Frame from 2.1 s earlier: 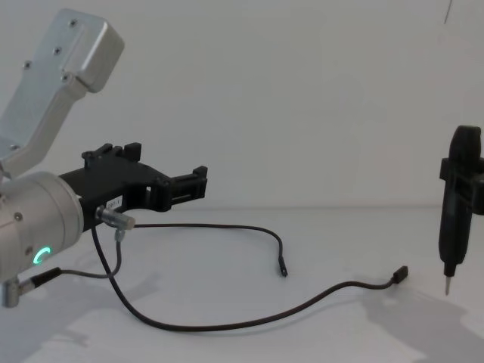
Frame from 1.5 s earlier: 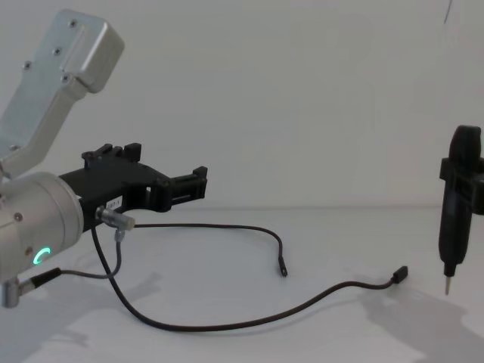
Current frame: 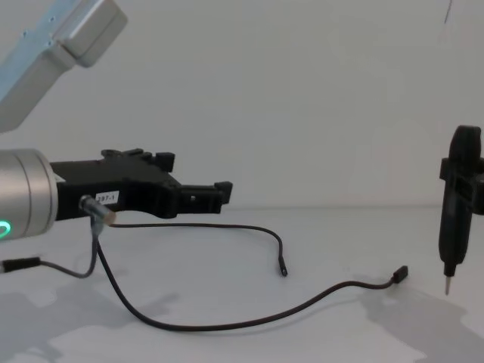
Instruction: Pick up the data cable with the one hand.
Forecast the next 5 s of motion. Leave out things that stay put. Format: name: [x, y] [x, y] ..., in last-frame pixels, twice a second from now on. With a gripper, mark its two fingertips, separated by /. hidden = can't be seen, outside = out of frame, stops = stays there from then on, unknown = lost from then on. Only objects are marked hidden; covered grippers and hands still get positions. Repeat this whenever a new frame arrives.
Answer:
black data cable: [225, 277] [225, 277] [225, 277] [225, 277] [225, 277] [225, 277] [224, 275] [222, 274] [222, 273] [226, 266] [232, 254]
black voltage tester pen: [458, 203] [458, 203] [458, 203] [458, 203] [458, 203] [458, 203] [458, 203] [458, 203] [458, 200] [456, 171] [463, 116]
left gripper: [168, 163]/[227, 195] [211, 181]/[269, 209] [253, 199]/[311, 223] [279, 220]/[325, 239] [304, 245]/[344, 265] [325, 267]/[359, 286] [328, 271]/[350, 285] [330, 275]/[342, 283] [333, 275]/[338, 280] [338, 258]/[344, 263] [342, 228]/[348, 236]
right gripper: [445, 169]/[466, 183] [445, 169]/[466, 183] [445, 169]/[466, 183] [445, 169]/[466, 183] [445, 169]/[466, 183] [445, 169]/[466, 183] [445, 169]/[466, 183] [445, 169]/[466, 183] [445, 167]/[465, 180] [443, 138]/[464, 151] [449, 84]/[468, 94]

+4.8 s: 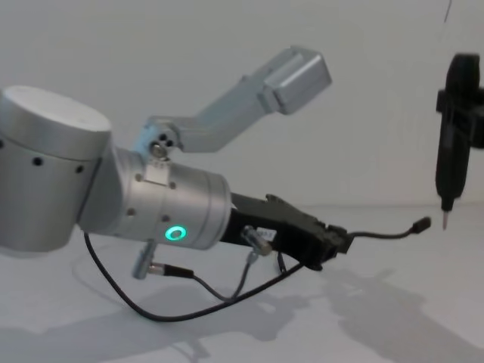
black data cable: [231, 257] [235, 249] [237, 244] stops
black voltage tester pen: [456, 133] [473, 92] [481, 66] [476, 68] [472, 74] [467, 80] [465, 78] [464, 71] [463, 70] [472, 72] [475, 77]
left gripper: [343, 236]/[349, 243] [342, 217]/[348, 225] [341, 204]/[347, 213] stops
right gripper: [442, 101]/[463, 113] [460, 59]/[476, 66] [469, 34]/[482, 39] [465, 36]/[482, 43] [461, 42]/[480, 49] [457, 48]/[476, 56] [453, 48]/[473, 56] [448, 42]/[469, 49] [447, 40]/[467, 47] [456, 43]/[476, 50] [459, 49]/[479, 56]

